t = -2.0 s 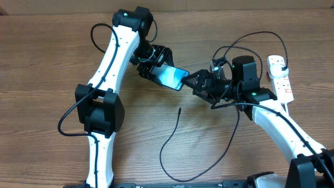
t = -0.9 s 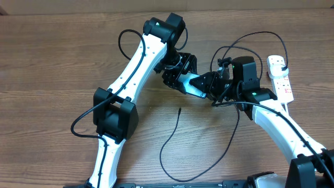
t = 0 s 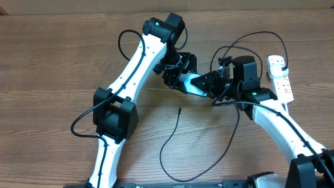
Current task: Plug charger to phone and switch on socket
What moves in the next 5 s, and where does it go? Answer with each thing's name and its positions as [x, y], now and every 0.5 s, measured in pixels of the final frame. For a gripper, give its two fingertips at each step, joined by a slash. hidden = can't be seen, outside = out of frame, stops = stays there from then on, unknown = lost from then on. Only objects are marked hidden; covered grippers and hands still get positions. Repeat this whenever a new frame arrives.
blue-screen smartphone: [192, 85] [193, 84] [192, 85] [195, 85] [197, 84] [198, 81] [199, 73] [198, 72] stops
robot's left gripper: [187, 91]/[195, 74] [188, 90]/[196, 73] [189, 93]/[201, 71] [168, 83]/[183, 61] [161, 79]/[175, 58] [160, 68]/[176, 48] [162, 57]/[177, 36] [152, 51]/[170, 30] [151, 47]/[170, 27] [158, 55]/[174, 37] [169, 61]/[181, 42]
robot's right gripper: [192, 82]/[194, 84] [194, 82]/[194, 82] [193, 83]/[193, 83] [202, 85]/[202, 85] [202, 84]/[202, 84] [203, 83]/[203, 83] [204, 73]/[204, 73] [204, 69]/[204, 69] stops

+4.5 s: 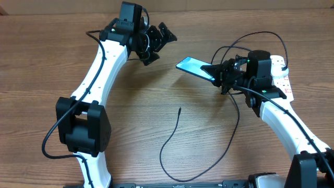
blue-screen smartphone: [197, 70] [198, 69] [198, 68] [193, 67] [181, 65] [174, 65] [172, 69] [171, 70] [169, 72] stops
robot's left gripper: [158, 55]/[174, 37] [169, 61]/[181, 42] [154, 58]/[163, 38] [155, 68]/[158, 50] [156, 70]/[156, 50] [162, 74]/[162, 52] [163, 73]/[161, 51] [162, 71]/[160, 53] [162, 69]/[160, 55] [162, 65]/[161, 59] [162, 62]/[162, 61]
robot's right gripper: [203, 69]/[203, 69] [203, 69]/[203, 69] [204, 68]/[204, 68] [200, 63]/[200, 63] [184, 64]/[184, 64] [179, 65]/[179, 65] [174, 68]/[174, 68] [172, 70]/[172, 70] [169, 71]/[169, 71] stops

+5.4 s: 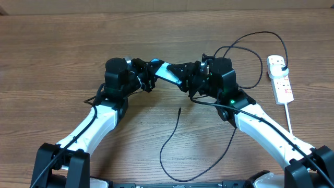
blue-screen smartphone: [168, 72] [168, 70] [152, 68] [145, 69] [136, 69] [126, 69] [124, 69] stops
robot's left gripper: [162, 63]/[162, 62] [161, 61]/[161, 61] [139, 56]/[139, 56] [141, 57]/[141, 57] [130, 54]/[130, 54] [118, 55]/[118, 54] stops
robot's right gripper: [169, 68]/[170, 73] [166, 61]/[171, 80] [181, 63]/[189, 76] [193, 89]/[209, 100] [178, 95]/[201, 99] [174, 103]/[198, 107] [172, 103]/[195, 107] [172, 105]/[193, 110] [175, 108]/[195, 112] [174, 108]/[190, 111] [173, 110]/[183, 112]

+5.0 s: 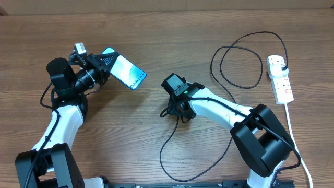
blue-screen smartphone: [123, 68] [123, 68] [123, 68] [124, 69] [118, 67] [114, 65] [116, 69] [117, 72] [121, 74] stops
black charger cable plug: [180, 111] [178, 111] [175, 111] [163, 102] [154, 87] [151, 85] [142, 98] stops
robot's left gripper: [117, 55]/[117, 55] [117, 55]/[117, 55] [117, 55]/[117, 55] [118, 55]/[118, 55] [113, 50]/[113, 50] [109, 49]/[109, 49] [112, 54]/[112, 54] [114, 57]/[114, 56] [119, 58]/[119, 58] [118, 57]/[118, 57] [116, 55]/[116, 55]
robot's right gripper: [173, 110]/[183, 112] [175, 112]/[181, 113] [176, 114]/[176, 114] [162, 107]/[162, 107] [154, 83]/[154, 83] [152, 90]/[152, 89] [143, 103]/[143, 102] [141, 103]/[141, 102] stops

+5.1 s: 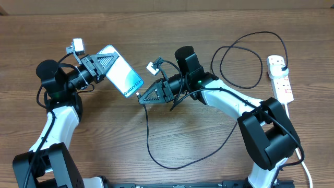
robot's left gripper: [116, 55]/[116, 55] [118, 57]/[118, 57] [118, 57]/[118, 57] [117, 56]/[117, 56] [118, 56]/[118, 56] [119, 57]/[119, 57] [119, 57]/[119, 57] [119, 57]/[119, 57] [121, 57]/[121, 57] [122, 55]/[122, 55] [124, 57]/[124, 57]

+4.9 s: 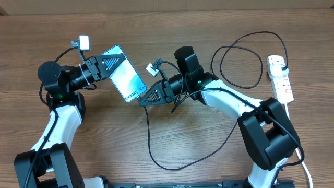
blue-screen smartphone: [124, 73] [124, 73] [126, 74] [113, 72] [111, 73] [129, 84] [161, 100] [168, 106] stops
black charger cable plug: [139, 99] [139, 99] [140, 100] [131, 98] [130, 98] [143, 108] [168, 125] [174, 129] [175, 125] stops
robot's left gripper: [124, 57]/[124, 57] [124, 56]/[124, 56] [125, 56]/[125, 56] [109, 55]/[109, 55] [109, 56]/[109, 56] [130, 68]/[130, 68] [170, 89]/[170, 89] [170, 93]/[170, 93] [165, 92]/[166, 91] [164, 94]/[166, 92] [163, 95]/[166, 92]
robot's right gripper: [141, 103]/[141, 103] [141, 102]/[141, 102] [141, 102]/[141, 101] [146, 102]/[143, 95] [164, 84]/[175, 89] [191, 79]/[210, 88] [200, 77]/[221, 86] stops

